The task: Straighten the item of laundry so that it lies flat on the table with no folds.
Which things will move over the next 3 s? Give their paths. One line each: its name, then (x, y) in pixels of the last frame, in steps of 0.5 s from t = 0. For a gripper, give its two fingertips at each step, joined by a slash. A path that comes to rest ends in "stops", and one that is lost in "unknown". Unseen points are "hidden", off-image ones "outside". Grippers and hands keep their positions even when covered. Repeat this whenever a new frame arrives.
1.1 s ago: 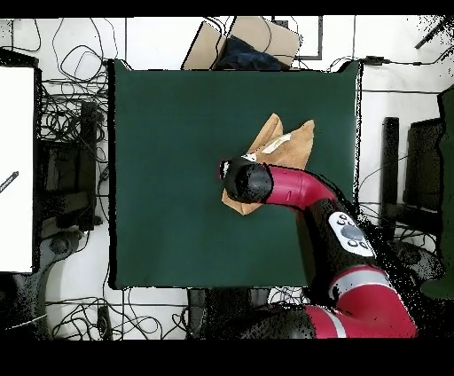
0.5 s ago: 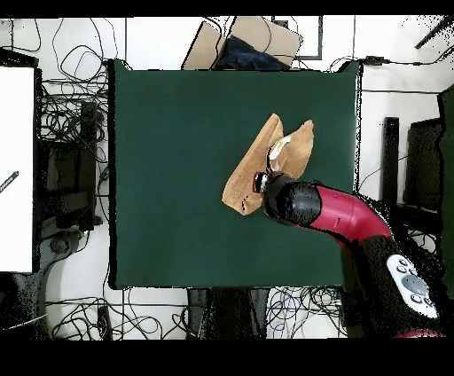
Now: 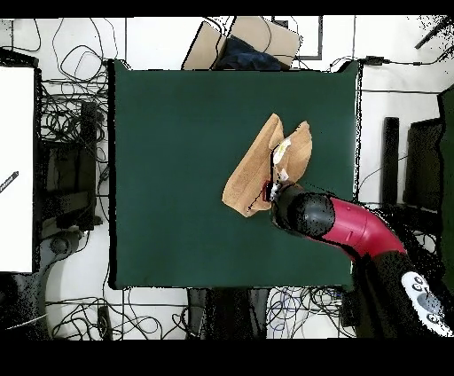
tan towel: (267, 167) (267, 175) (279, 177) (287, 182) stops
gripper: (277, 186)/(277, 186) (280, 209)/(280, 209) (298, 226)/(298, 226) (298, 231)/(309, 235) (293, 230)/(306, 234) (281, 220)/(295, 222) (275, 206)/(290, 209)

